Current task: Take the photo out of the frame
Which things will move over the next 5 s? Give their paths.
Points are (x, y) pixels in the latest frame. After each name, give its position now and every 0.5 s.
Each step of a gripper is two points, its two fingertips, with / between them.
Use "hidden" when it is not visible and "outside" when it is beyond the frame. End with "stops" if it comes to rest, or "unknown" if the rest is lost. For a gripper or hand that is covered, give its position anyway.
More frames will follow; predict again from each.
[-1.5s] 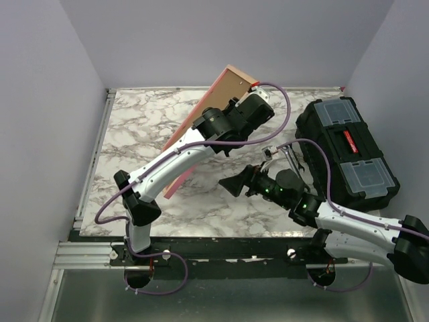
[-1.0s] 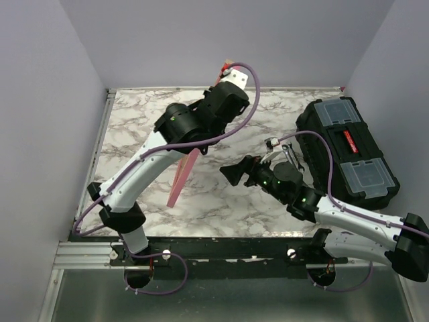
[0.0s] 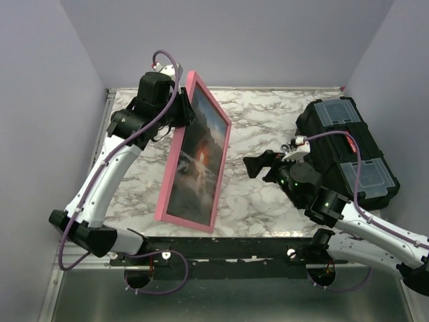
pink picture frame: (198, 160) (208, 156) (217, 152) (227, 148) (235, 149) (236, 154) (236, 154) (234, 154) (233, 155) (202, 154) (171, 154)
sunset photo: (198, 160) (207, 157) (216, 155) (226, 153) (234, 154) (233, 160) stops
brown backing board: hidden hidden (216, 156) (222, 155) (230, 156) stops
robot's left gripper: (189, 115)/(195, 114) (184, 125)/(187, 123) (192, 122)/(195, 120) (199, 120)/(201, 117) (200, 124)/(208, 115) (175, 131)/(192, 125) (187, 152)/(201, 151) (195, 156)/(199, 156) (193, 154)/(196, 154) (174, 148)/(177, 148) (129, 156)/(133, 156)
robot's right gripper: (246, 157)/(266, 157) (247, 158)/(268, 158) (251, 158)/(273, 158) (253, 159)/(275, 159) (253, 158)/(276, 158) (252, 158)/(275, 159) (249, 161)/(272, 161) stops

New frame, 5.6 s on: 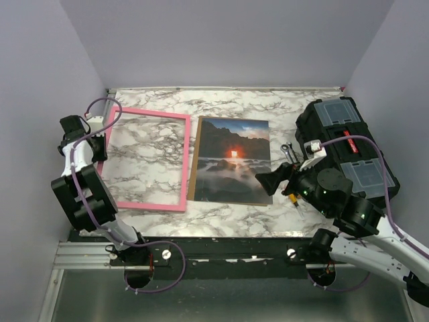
robot's left gripper: (103, 156)/(106, 156) (98, 153)/(105, 153) (92, 143)/(106, 140) (161, 130)/(179, 132) (205, 174)/(221, 181) (225, 183)/(241, 193) (226, 182)/(243, 192) (243, 189)/(257, 206) (253, 188)/(263, 203) (254, 191)/(258, 197) (252, 188)/(255, 191)
robot's right gripper: (257, 174)/(276, 168) (252, 177)/(273, 171) (246, 178)/(268, 174) (256, 177)/(278, 180) (262, 189)/(279, 195) (266, 193)/(276, 199) (266, 190)/(274, 196) (265, 190)/(271, 196) (263, 189)/(269, 195) (263, 189)/(269, 195) (273, 185)/(282, 194)

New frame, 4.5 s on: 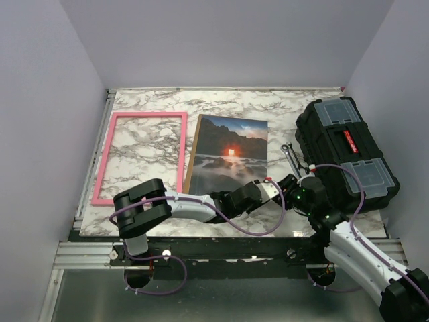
robot's left gripper: (254, 191)/(258, 197) (252, 188)/(255, 192) (243, 181)/(253, 190) (243, 182)/(254, 190) (239, 183)/(253, 194) (242, 180)/(255, 194) (244, 182)/(257, 197) (243, 184)/(257, 198) (242, 183)/(256, 196) (237, 173)/(253, 186) (235, 177)/(251, 189)
robot's right gripper: (263, 189)/(269, 195) (273, 185)/(282, 194) (267, 189)/(275, 195) (265, 191)/(269, 194) (267, 190)/(267, 190) (266, 190)/(266, 190) (265, 194)/(270, 197) (263, 197)/(264, 197) (267, 192)/(267, 192) (276, 182)/(277, 183) (268, 193)/(276, 198)

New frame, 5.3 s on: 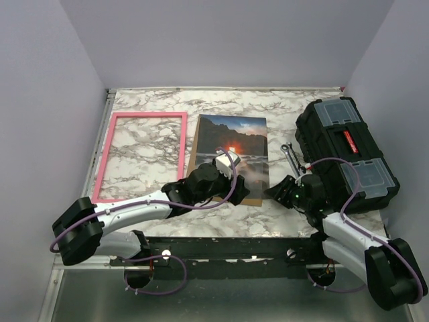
sunset photo: (232, 156) (232, 155) (233, 155) (241, 158) (256, 162) (279, 153) (264, 129) (247, 109) (228, 106) (224, 144) (225, 154)
robot's left gripper: (234, 179)/(249, 190) (233, 177)/(249, 189) (232, 177)/(248, 189) (232, 176)/(248, 188) (252, 180)/(267, 199) (243, 166)/(261, 184) (222, 159)/(241, 175) (190, 159)/(210, 171) (180, 161)/(201, 171) (182, 164)/(203, 174) (187, 165)/(208, 175)
robot's right gripper: (265, 191)/(271, 195) (264, 187)/(266, 189) (265, 189)/(265, 189) (275, 181)/(275, 181) (281, 173)/(281, 173) (294, 152)/(294, 152) (283, 116)/(283, 116) (252, 68)/(252, 68) (253, 102)/(253, 102) (261, 172)/(261, 172) (259, 179)/(262, 183)

